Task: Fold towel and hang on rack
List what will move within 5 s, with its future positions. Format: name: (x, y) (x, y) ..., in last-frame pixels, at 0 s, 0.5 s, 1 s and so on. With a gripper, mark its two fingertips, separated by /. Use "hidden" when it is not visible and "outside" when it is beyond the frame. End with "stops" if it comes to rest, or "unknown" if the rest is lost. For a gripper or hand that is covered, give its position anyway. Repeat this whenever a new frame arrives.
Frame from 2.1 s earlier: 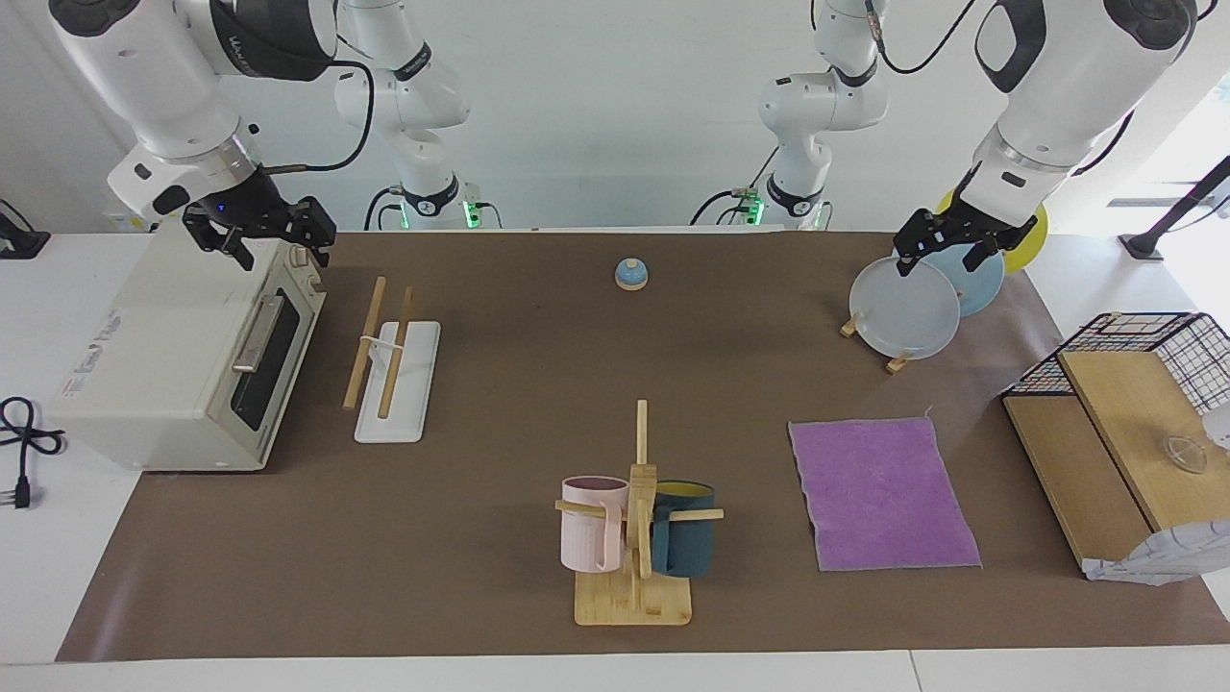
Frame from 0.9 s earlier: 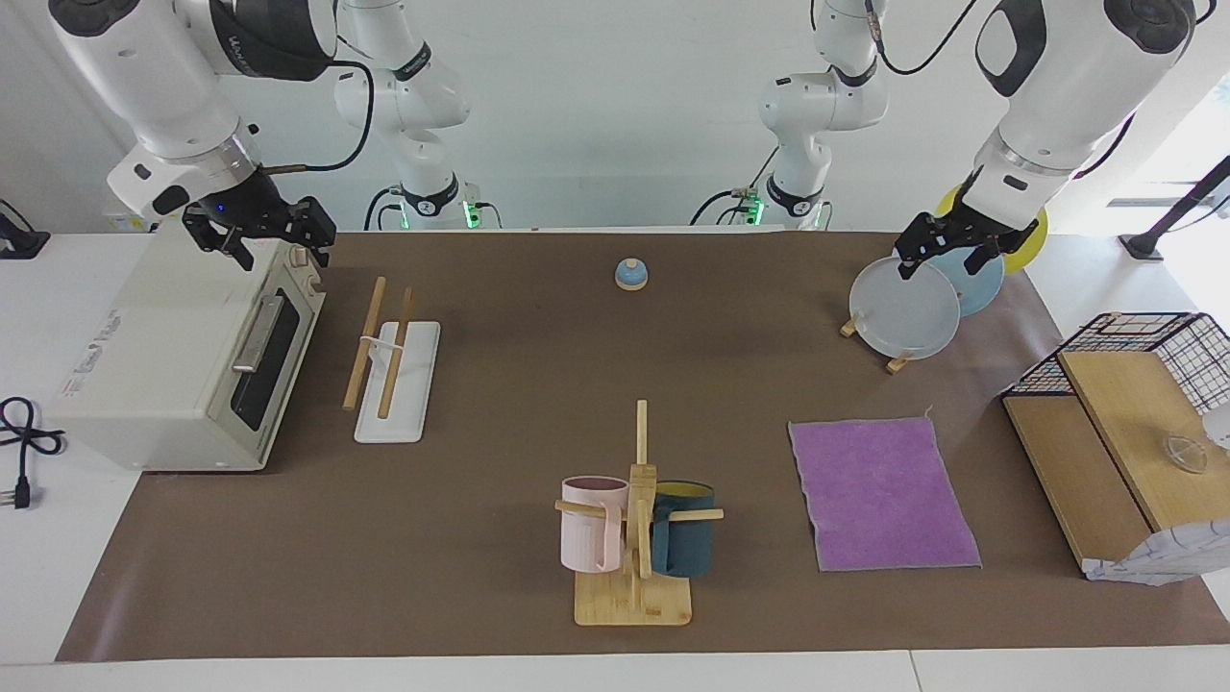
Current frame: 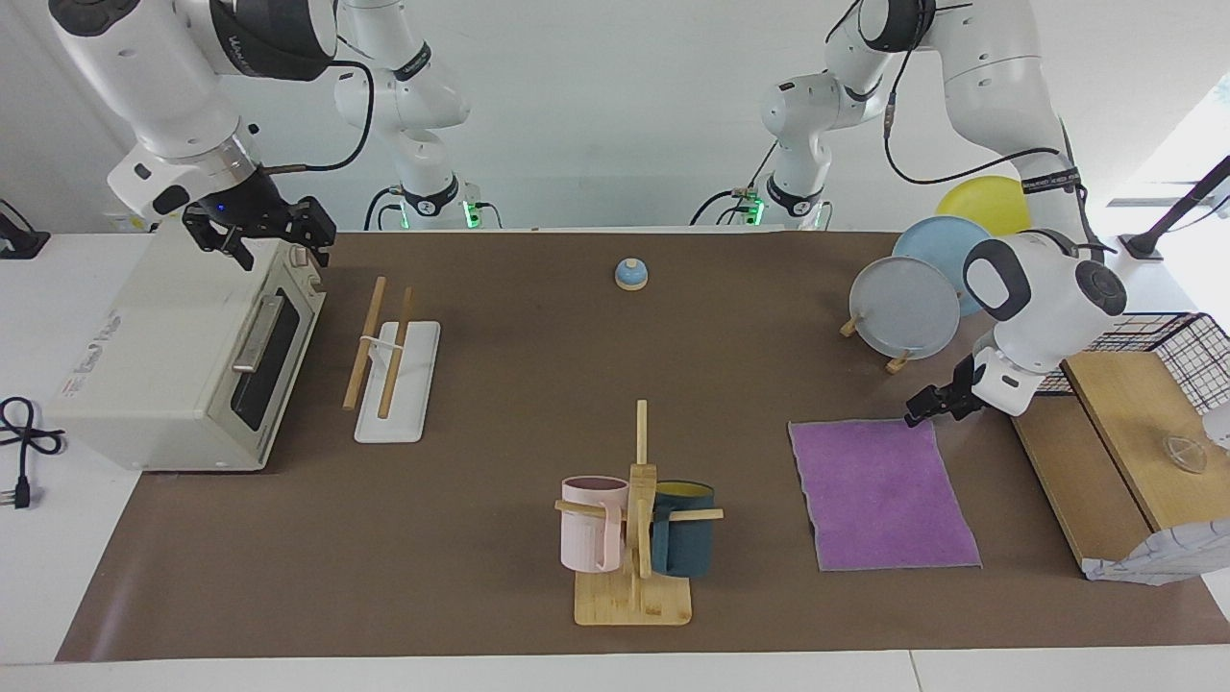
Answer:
purple and gray towel: (884, 494) (884, 494) (884, 494) (884, 494) (884, 494) (867, 494) (830, 484) stops
robot's left gripper: (911, 426)/(953, 419) (908, 426)/(943, 420) (918, 424)/(926, 423) (922, 425)/(923, 425) (919, 424)/(920, 424) (853, 412)/(854, 412) (773, 407)/(780, 409) (772, 406)/(823, 412) (820, 417)/(866, 420) (810, 431)/(851, 433) (816, 434)/(837, 435)
robot's right gripper: (252, 265)/(322, 261) (253, 265)/(323, 261) (266, 268)/(337, 262) (273, 275)/(344, 269) (277, 273)/(347, 267) (277, 272)/(346, 266) (277, 272)/(347, 266) (278, 272)/(347, 266) (280, 272)/(349, 265) (299, 273)/(363, 264) (309, 269)/(368, 262)

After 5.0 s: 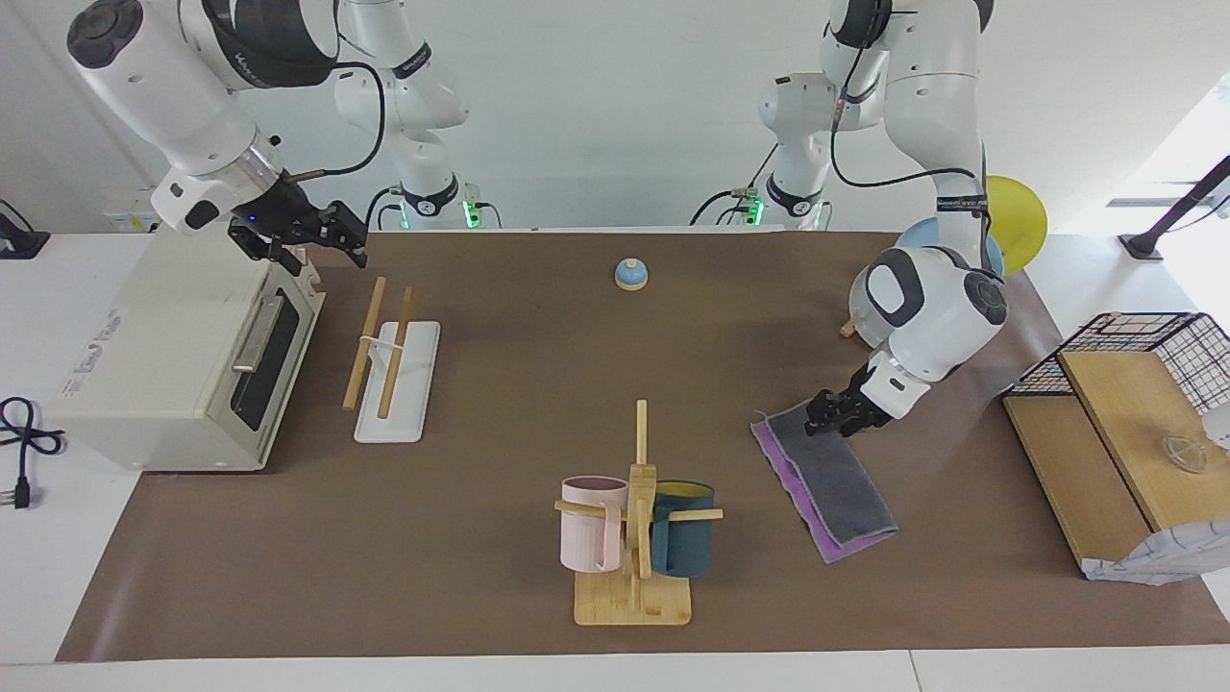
purple and gray towel: (823, 482) (824, 480) (824, 474) (820, 439) (759, 390) (715, 353) (670, 330) stops
robot's left gripper: (816, 434)/(837, 435) (827, 435)/(828, 435) (829, 430)/(830, 430) (817, 405)/(817, 405) (778, 368)/(778, 367) (724, 315)/(723, 314) (676, 305)/(675, 304) stops
robot's right gripper: (309, 269)/(368, 262) (347, 259)/(395, 260) (373, 256)/(411, 263) (421, 263)/(441, 277) (529, 270)/(542, 288) (616, 312)/(617, 335) (641, 304)/(633, 333) (647, 295)/(641, 327) (644, 277)/(642, 309) (637, 280)/(633, 312) (667, 296)/(665, 327)

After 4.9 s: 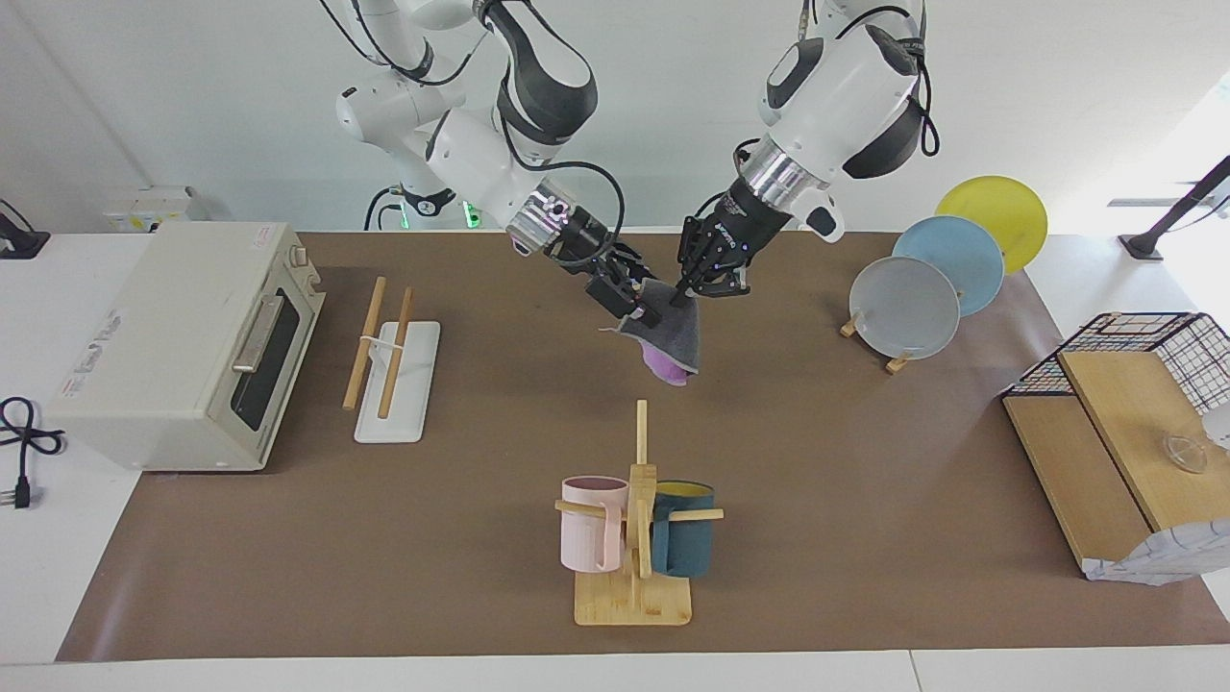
purple and gray towel: (663, 331) (663, 333) (653, 333) (618, 329) (533, 324) (408, 336) (387, 340) (380, 342) (374, 339) (377, 341) (389, 342)
robot's left gripper: (676, 306)/(676, 304) (676, 306)/(676, 305) (672, 305)/(672, 304) (685, 316)/(664, 280) (725, 330)/(710, 285) (829, 342)/(835, 308) (860, 328)/(899, 307) (900, 281)/(960, 272) stops
robot's right gripper: (660, 291)/(658, 322) (673, 313)/(672, 328) (665, 316)/(666, 316) (614, 300)/(615, 300) (497, 293)/(499, 293) (416, 308)/(418, 307) (371, 314)/(373, 314) (352, 317)/(354, 317) (339, 318)/(341, 318) (341, 318)/(344, 318) (313, 319)/(358, 312)

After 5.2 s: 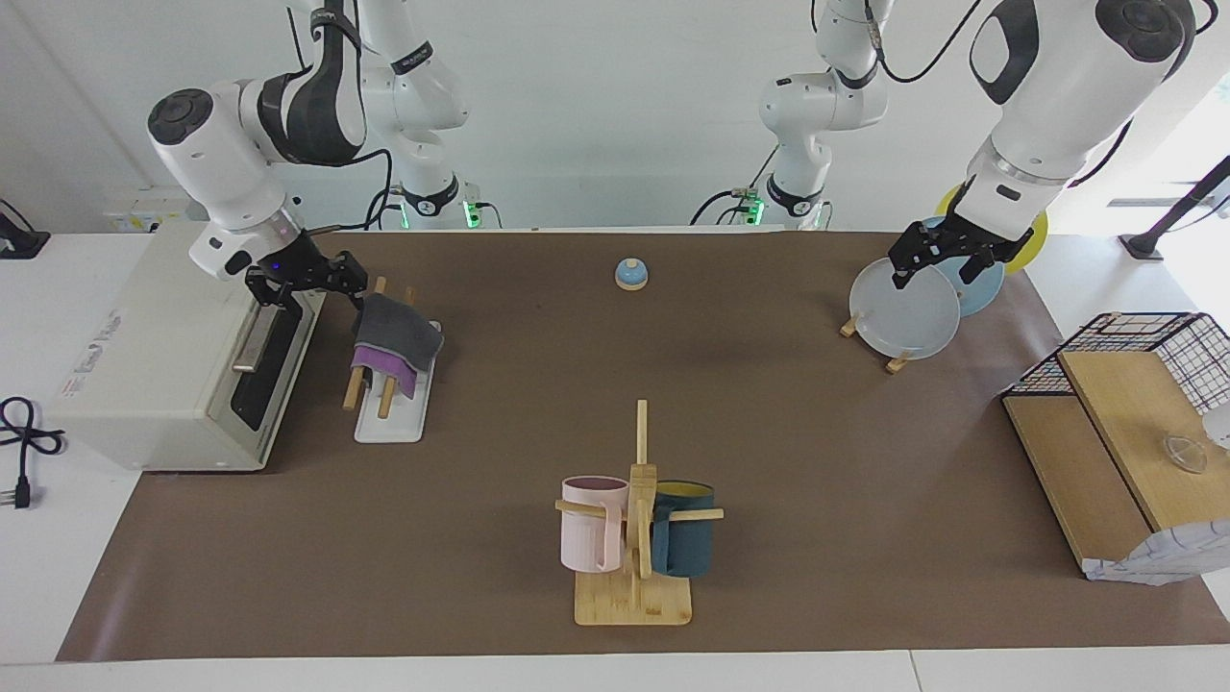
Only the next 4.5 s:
robot's right gripper: (298, 313)/(355, 304) (270, 296)/(334, 287) (281, 298)/(347, 291) (260, 302)/(328, 299) (255, 295)/(324, 293) (244, 282)/(314, 281) stops

